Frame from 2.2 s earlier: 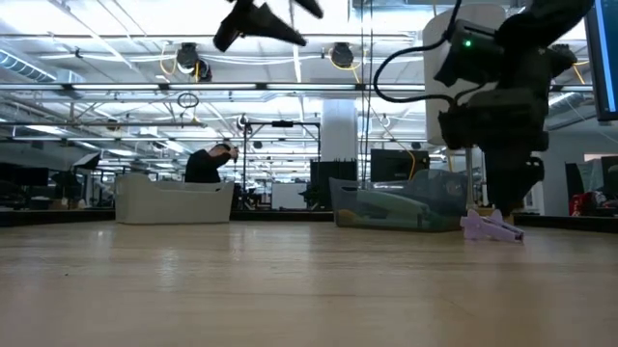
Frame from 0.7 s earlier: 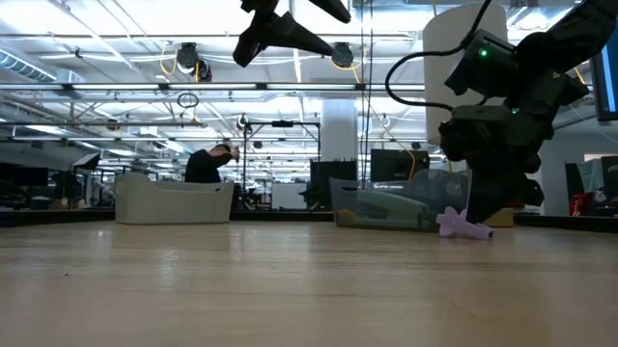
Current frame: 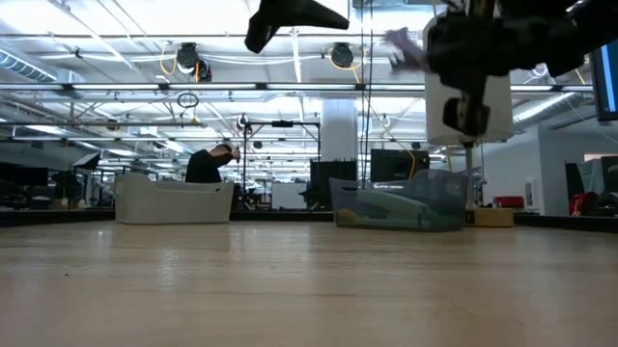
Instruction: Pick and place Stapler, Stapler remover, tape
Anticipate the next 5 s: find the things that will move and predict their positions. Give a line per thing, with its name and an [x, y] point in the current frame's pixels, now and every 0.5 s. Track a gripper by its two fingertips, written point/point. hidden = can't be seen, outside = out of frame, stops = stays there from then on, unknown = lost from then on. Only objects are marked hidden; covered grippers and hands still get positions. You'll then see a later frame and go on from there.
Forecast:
purple staple remover: [410, 52] [394, 4] [394, 6] [388, 5] [387, 5] [384, 8] [322, 16] hidden hidden hidden hidden
robot's left gripper: [348, 22]/outside outside outside outside outside outside [331, 16]/[331, 16] outside outside outside outside
robot's right gripper: [412, 74]/[412, 74] [397, 9]/[397, 9] [397, 9]/[397, 9] [394, 8]/[394, 8] [392, 9]/[392, 9] outside/[398, 11] outside/[422, 2] outside/[420, 9] outside/[407, 25] stops

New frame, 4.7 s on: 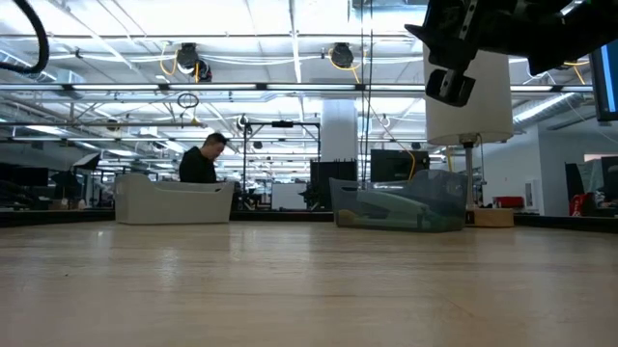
robot's left gripper: outside outside outside [47, 15]/outside outside [266, 70]/[269, 57] [266, 78]/[269, 65] [266, 79]/[269, 66] [266, 79]/[269, 66] [266, 79]/[269, 66] [268, 72]/[271, 59]
robot's right gripper: outside/[407, 24] outside/[407, 24] outside/[408, 24] outside outside outside outside outside outside outside outside

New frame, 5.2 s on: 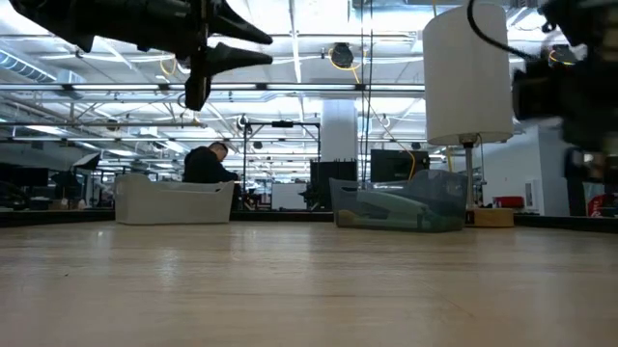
pale teal staple remover: hidden [461, 27] [428, 9] [417, 3] [417, 5] [418, 5] [418, 4] [417, 3] [418, 4] [421, 6] [423, 10]
robot's left gripper: [272, 56]/[274, 41] [309, 7]/outside outside outside outside outside outside outside outside [407, 7]/outside outside
robot's right gripper: [597, 158]/[597, 158] [431, 41]/[431, 41] [406, 17]/[406, 17] [399, 6]/[399, 6] [398, 10]/[398, 10] [398, 10]/[398, 10] [398, 9]/[398, 9] [399, 8]/[399, 8] [400, 7]/[400, 7] [401, 6]/[401, 6] [403, 13]/[403, 13]

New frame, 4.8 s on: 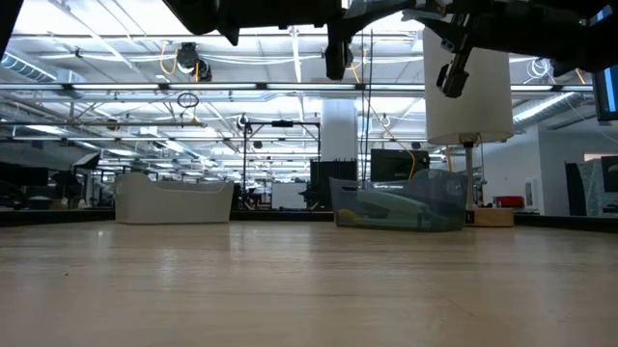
pale teal staple remover: [424, 8] [422, 14] [421, 20] [418, 24] [417, 26] [403, 37] [128, 68] hidden hidden hidden hidden
robot's left gripper: outside outside [405, 0]/outside [402, 7]/[403, 1] [402, 12]/[402, 9] [400, 21]/[400, 19] [183, 57]/[184, 54] outside outside outside outside
robot's right gripper: [404, 11]/[404, 11] [402, 18]/[402, 18] [398, 28]/[398, 28] [396, 33]/[396, 33] [397, 29]/[396, 31] [400, 17]/[397, 30] stops

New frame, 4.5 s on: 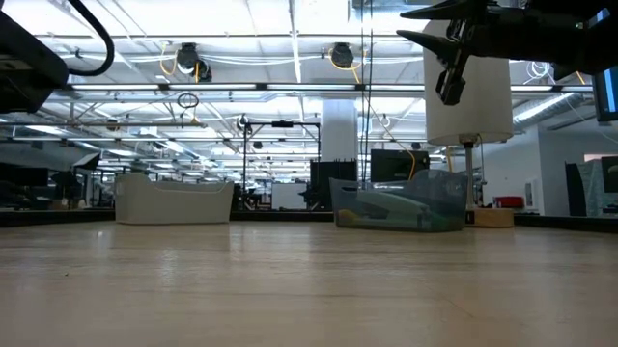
robot's left gripper: outside outside [32, 63]/[57, 37] [155, 8]/outside [135, 10]/outside [143, 19]/outside [151, 42]/[149, 22] [166, 63]/[165, 46] [158, 93]/[158, 78] [158, 97]/[157, 84] [157, 100]/[158, 87]
robot's right gripper: [400, 18]/[397, 31] [400, 18]/[397, 31] [400, 19]/[397, 31] outside outside/[469, 7] [497, 20]/[491, 32] [498, 39]/[494, 50] [495, 39]/[491, 50] [488, 64]/[485, 74] [473, 120]/[473, 128] [471, 113]/[470, 120]

